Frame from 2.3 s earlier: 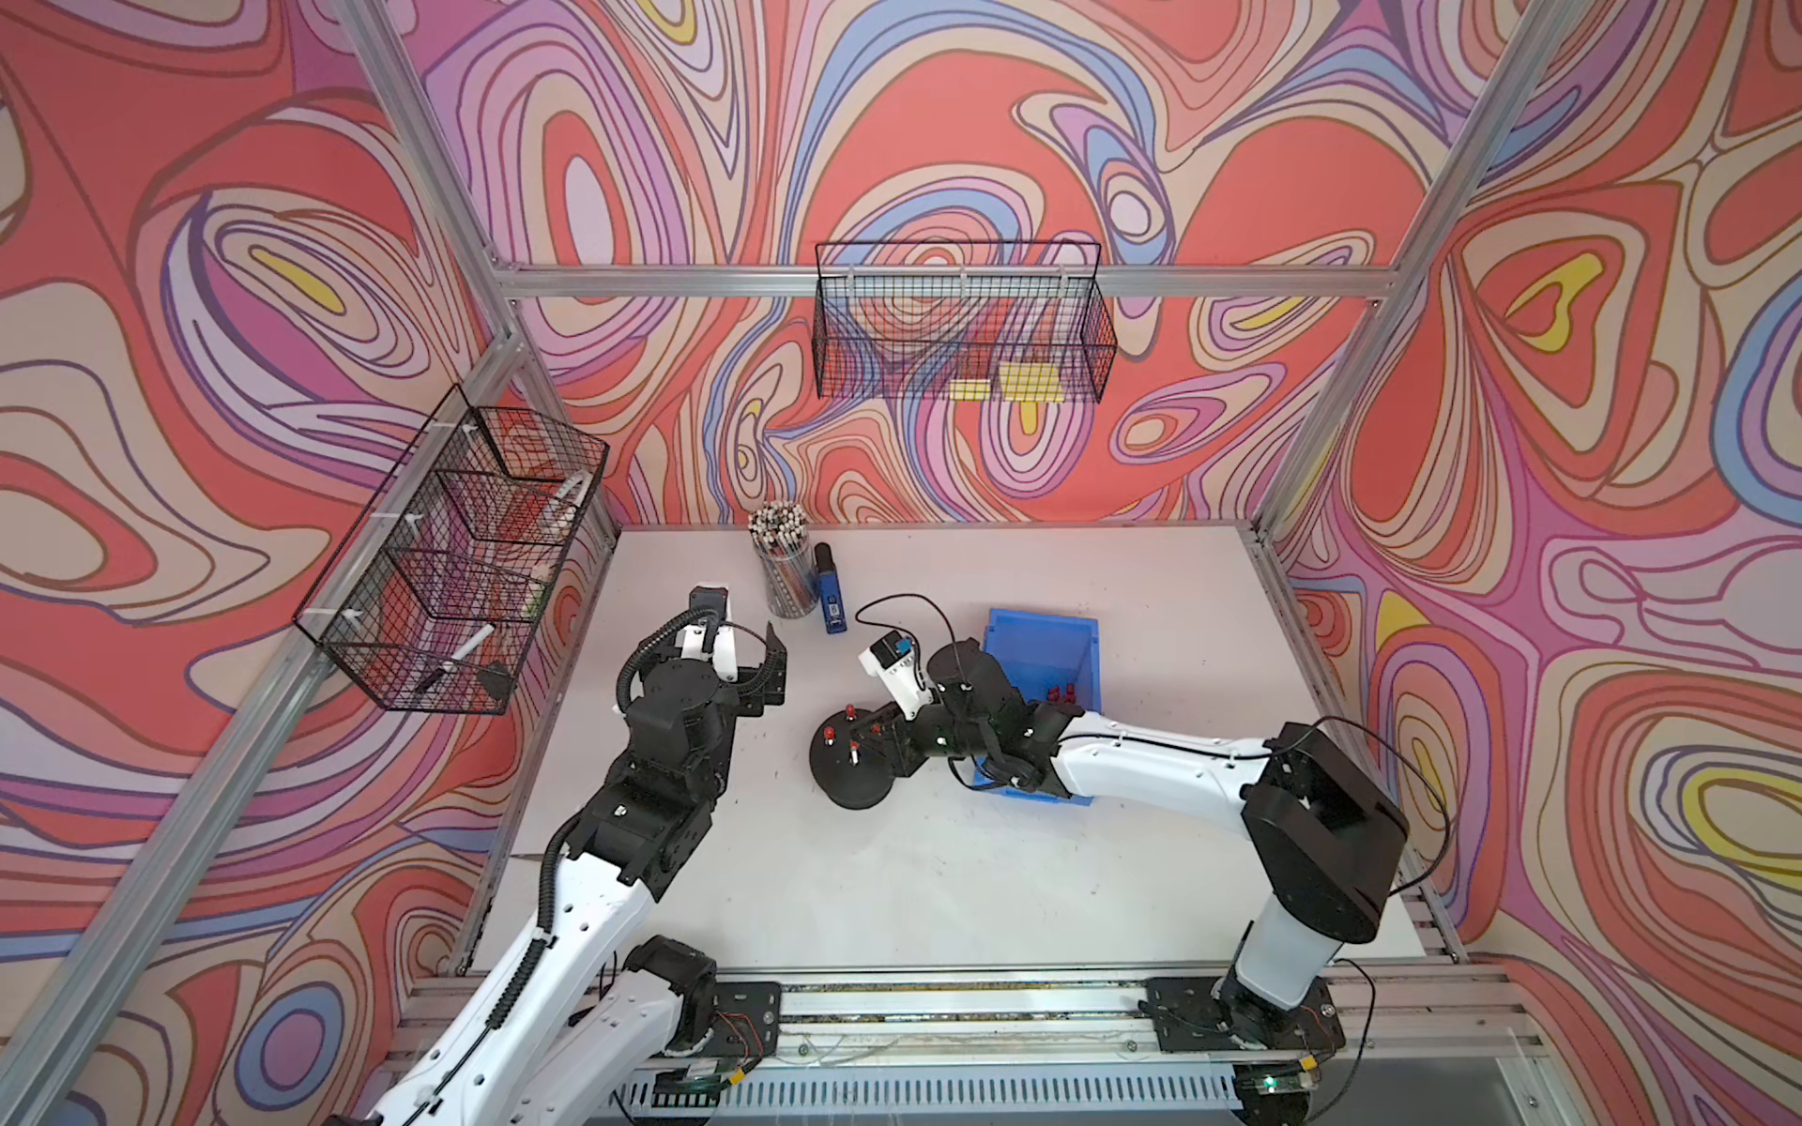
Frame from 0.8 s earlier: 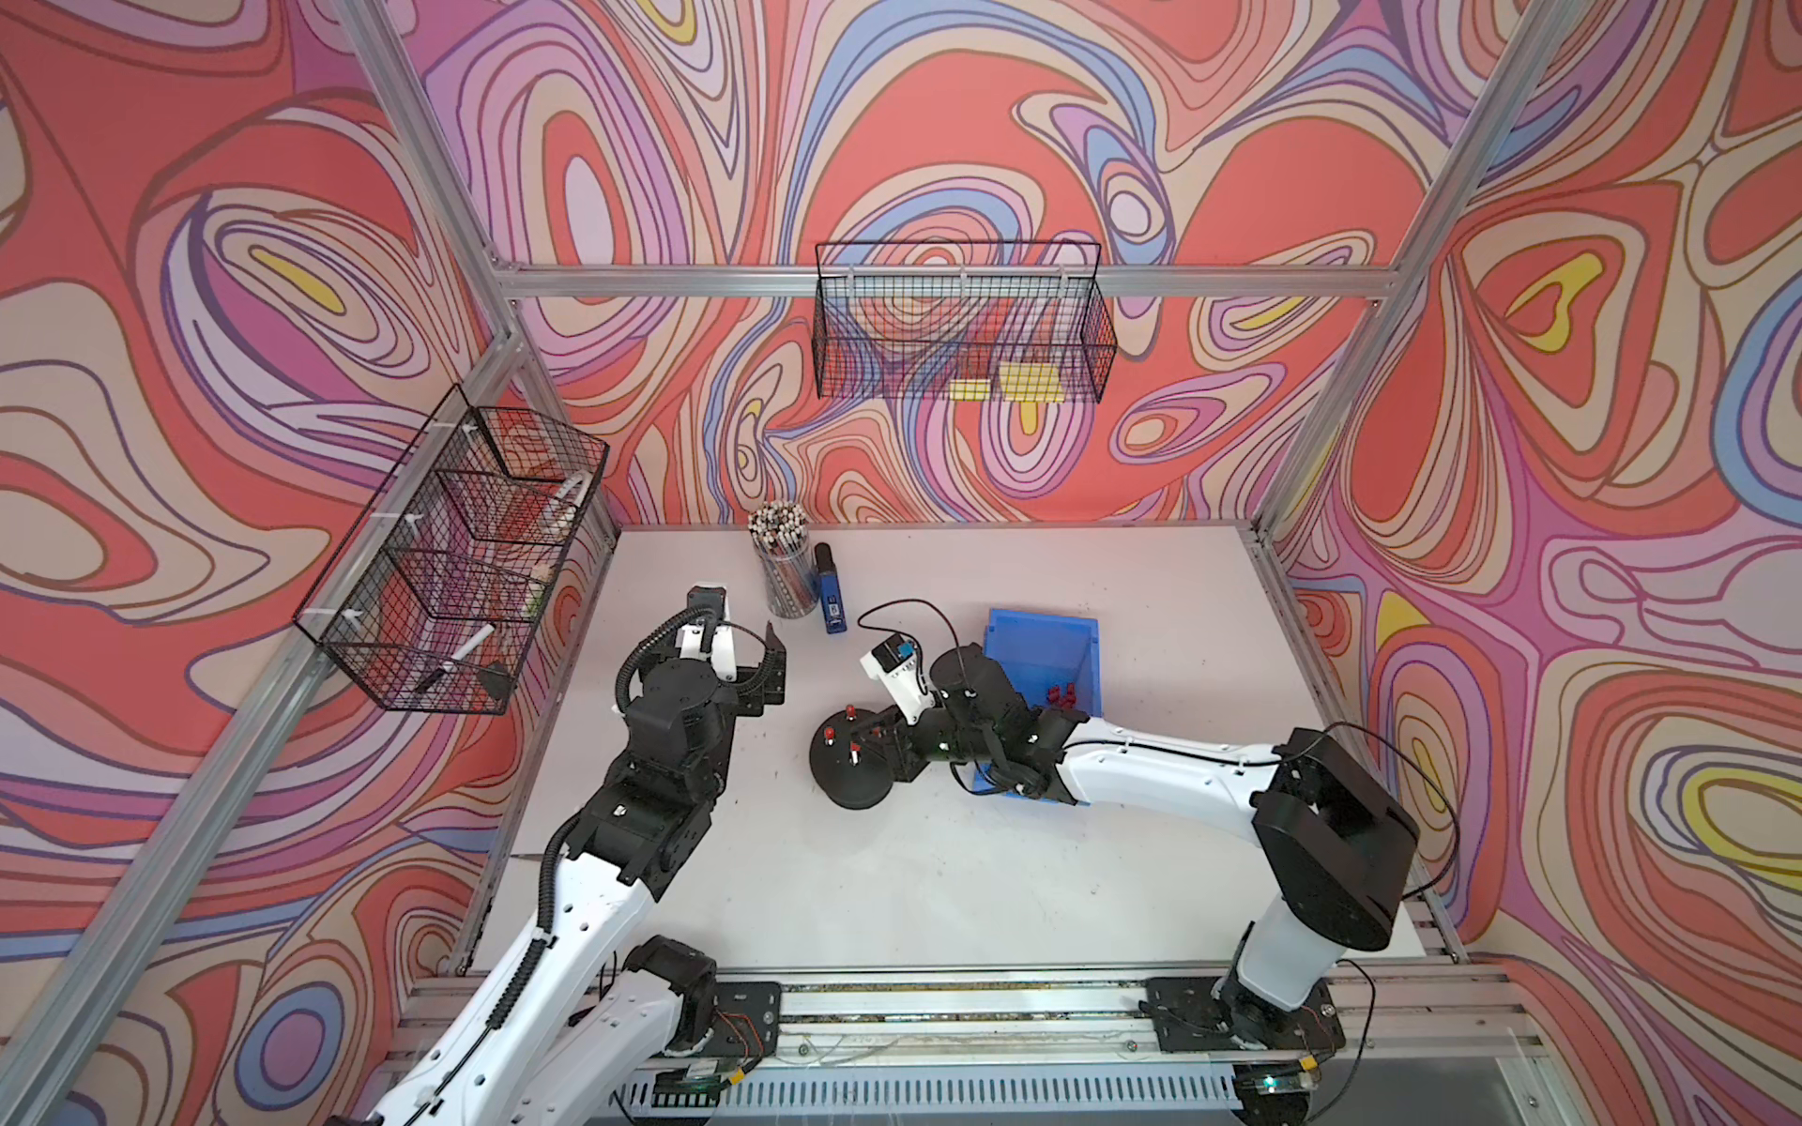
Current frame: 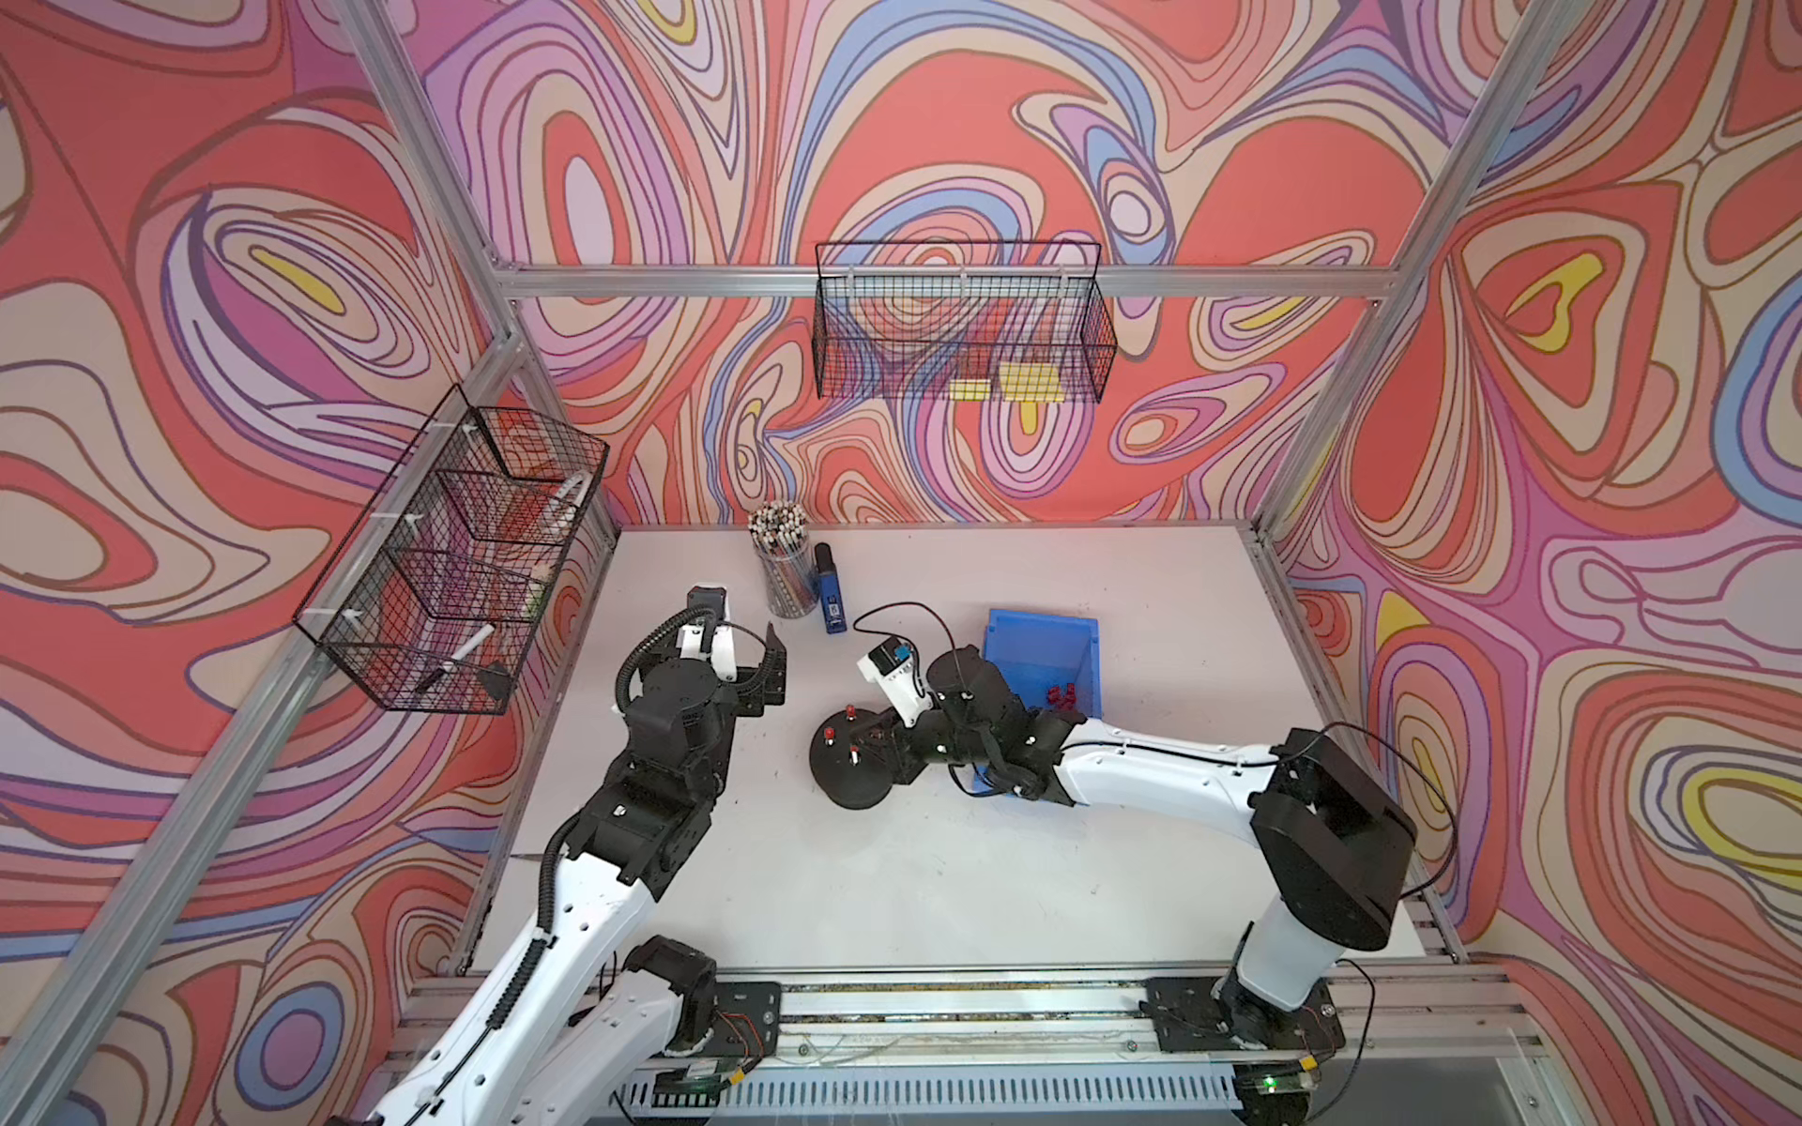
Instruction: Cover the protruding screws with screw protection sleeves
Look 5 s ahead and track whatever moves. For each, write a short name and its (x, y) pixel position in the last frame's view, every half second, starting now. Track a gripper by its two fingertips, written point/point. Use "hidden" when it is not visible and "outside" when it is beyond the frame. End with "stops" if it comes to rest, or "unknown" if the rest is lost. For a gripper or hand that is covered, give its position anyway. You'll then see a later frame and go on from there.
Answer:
robot's left gripper: (679, 622)/(767, 626) (679, 622)/(767, 626) (678, 622)/(767, 626) (679, 622)/(767, 626) (680, 622)/(768, 626) (682, 622)/(769, 626) (681, 622)/(768, 626) (680, 621)/(763, 619) (658, 670)/(731, 658) (683, 673)/(753, 669) (678, 688)/(747, 681)
robot's right gripper: (851, 737)/(851, 737) (851, 740)/(851, 740) (850, 742)/(851, 741) (851, 756)/(861, 745) (850, 741)/(858, 733) (848, 742)/(853, 737) (847, 744)/(857, 734) (975, 574)/(1001, 568) (1169, 665)/(1197, 667) (1171, 655)/(1198, 657) (1155, 650)/(1220, 661)

